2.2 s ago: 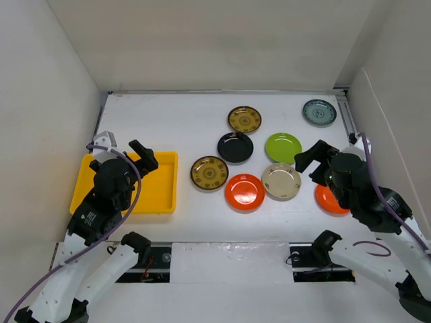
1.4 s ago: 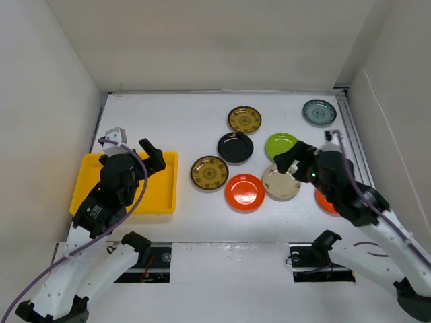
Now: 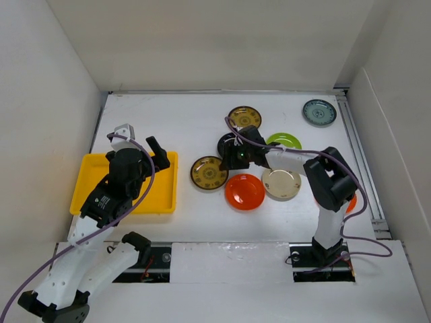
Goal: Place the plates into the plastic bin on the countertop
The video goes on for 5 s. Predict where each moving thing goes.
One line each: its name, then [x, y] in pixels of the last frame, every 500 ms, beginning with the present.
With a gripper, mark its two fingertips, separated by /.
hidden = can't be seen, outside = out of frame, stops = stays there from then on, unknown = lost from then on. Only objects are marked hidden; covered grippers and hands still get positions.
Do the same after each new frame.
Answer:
yellow patterned plate: [209, 172] [209, 170] [207, 166] [202, 159] [180, 159] [154, 165] [148, 182] stops
yellow patterned plate: [244, 119] [244, 119] [244, 119] [244, 119] [244, 119] [244, 119] [244, 119] [244, 119] [244, 119] [244, 120] [232, 119]
robot's left gripper: [138, 159]/[164, 151] [138, 159]/[165, 151] [147, 157]/[173, 151] [172, 156]/[192, 155] [176, 154]/[178, 154] [134, 172]/[135, 171] [130, 187]/[142, 165] [141, 167]/[160, 151] [149, 160]/[170, 150] [150, 159]/[171, 150] [166, 152]/[184, 145]
robot's right gripper: [220, 169]/[230, 168] [225, 170]/[225, 170] [225, 157]/[225, 157] [218, 154]/[218, 154] [214, 150]/[229, 151] [234, 155]/[251, 157] [254, 161]/[272, 164] [265, 123]/[283, 132] [257, 121]/[270, 128] [258, 124]/[261, 125] [259, 129]/[259, 129]

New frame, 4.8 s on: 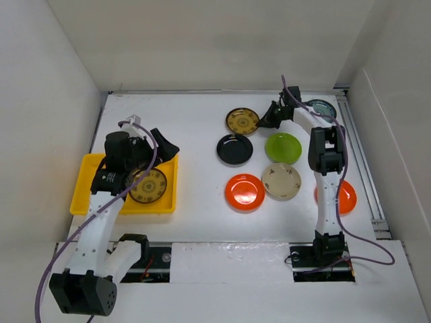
yellow patterned plate: [242, 121] [214, 115] [191, 136] [154, 145] [145, 181] stops
black plate: [234, 149] [233, 154] [233, 154] [233, 154] [233, 154] [233, 154] [233, 154] [227, 151] [207, 139] [185, 148] [150, 160]
robot's left gripper: [158, 155]/[178, 148] [175, 138]/[190, 131] [178, 134]/[179, 133] [136, 150]/[137, 149] [128, 184]/[133, 176] [132, 175]/[147, 156] [138, 149]/[158, 137] [152, 145]/[172, 136] [180, 147]/[194, 140] [168, 146]/[169, 146] [138, 181]/[139, 180]
robot's right gripper: [258, 125]/[258, 125] [233, 117]/[233, 117] [213, 133]/[217, 134] [224, 141]/[242, 145] [232, 143]/[249, 147] [243, 143]/[260, 149] [242, 150]/[258, 155] [245, 152]/[245, 152] [225, 138]/[225, 138] [219, 143]/[236, 147] [235, 170]/[252, 171]

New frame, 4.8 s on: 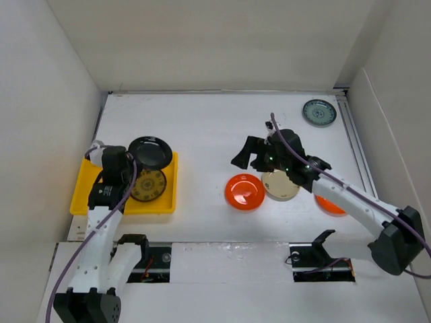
black plate: [150, 153] [148, 176] [147, 184] [147, 184] [147, 184] [147, 184] [147, 184] [147, 184] hidden hidden hidden
orange plate: [244, 192] [244, 192] [244, 192] [244, 192] [244, 192] [242, 191] [169, 153] [138, 160] [143, 178] [147, 184] [147, 184]
robot's left gripper: [138, 163]/[139, 162] [132, 191]/[137, 178] [158, 173]/[174, 158] [211, 180]/[229, 176] [224, 186]/[232, 184] [228, 189]/[229, 188] [159, 151]/[160, 151] [123, 178]/[124, 177] [127, 182]/[132, 171] [149, 159]/[162, 144] [242, 169]/[261, 166]
robot's right gripper: [232, 161]/[250, 163] [246, 175]/[261, 175] [264, 184]/[279, 183] [271, 186]/[286, 183] [275, 188]/[289, 185] [275, 188]/[289, 185] [270, 183]/[285, 182] [259, 180]/[275, 178] [259, 179]/[275, 177] [265, 172]/[281, 171] [280, 167]/[295, 167]

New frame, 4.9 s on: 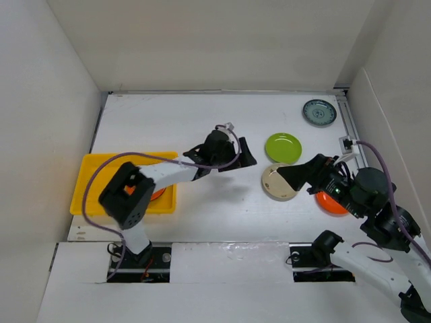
beige plate: [281, 180] [282, 181] [271, 176] [181, 158] [142, 166] [145, 180] stops
green plate: [283, 148] [283, 148] [283, 148] [283, 148] [283, 148] [283, 148] [283, 148] [281, 145] [269, 138] [254, 138] [207, 141]
robot's left gripper: [237, 166]/[256, 162] [263, 174]/[272, 173] [261, 175]/[262, 175] [152, 141]/[152, 141] [127, 180]/[128, 179] [126, 188]/[136, 165] [170, 159]/[187, 146] [201, 143]/[220, 137] [221, 153]/[239, 148] [229, 148]/[243, 143] [219, 143]/[219, 142]
robot's right gripper: [279, 166]/[294, 167] [282, 169]/[298, 170] [282, 169]/[298, 170] [265, 165]/[282, 168] [263, 147]/[279, 153] [273, 141]/[288, 149] [297, 143]/[309, 158] [297, 149]/[299, 153] [282, 145]/[282, 145] [272, 145]/[272, 145] [261, 143]/[276, 153]

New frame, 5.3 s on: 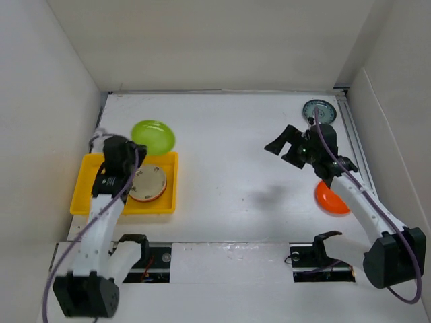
green plate: [152, 138] [139, 175] [149, 176] [146, 181] stops
orange plate: [335, 195] [335, 195] [335, 195] [335, 195] [335, 195] [335, 195] [335, 195] [336, 196] [338, 198] [288, 159] [170, 138]
robot's left gripper: [144, 147]/[145, 147] [130, 184]/[131, 181] [143, 187]/[156, 167] [155, 177]/[167, 161] [272, 158]/[291, 156] [307, 184]/[325, 185] [311, 182]/[327, 183] [317, 187]/[325, 188] [320, 193]/[321, 193] [270, 157]/[271, 156] [159, 142]/[159, 141]
robot's right gripper: [266, 147]/[282, 156] [270, 150]/[286, 158] [272, 150]/[289, 158] [277, 140]/[294, 148] [310, 143]/[327, 150] [316, 157]/[333, 163] [312, 147]/[328, 157] [313, 149]/[328, 160] [314, 154]/[328, 164] [303, 155]/[317, 165] [269, 138]/[283, 149]

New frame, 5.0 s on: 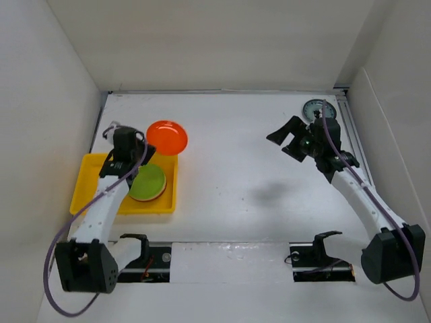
orange plate: [166, 137] [146, 161] [146, 179] stops
blue patterned plate: [319, 112] [319, 112] [319, 112] [319, 112] [319, 112] [318, 112] [308, 112] [263, 130] [245, 134] [174, 149] [151, 172]
robot's left gripper: [154, 147]/[155, 147] [133, 175]/[134, 174] [129, 191]/[135, 173] [147, 161]/[161, 143] [210, 144]/[229, 139] [211, 148]/[231, 144] [208, 147]/[227, 142] [221, 143]/[238, 138] [232, 135]/[233, 135] [163, 158]/[163, 157] [144, 192]/[145, 189]
robot's right gripper: [269, 136]/[283, 148] [272, 130]/[283, 142] [274, 127]/[284, 138] [306, 131]/[313, 149] [326, 122]/[327, 141] [325, 121]/[325, 126] [312, 124]/[312, 124] [267, 142]/[267, 142] [257, 145]/[258, 146] [252, 151]/[263, 163] [241, 158]/[252, 168]

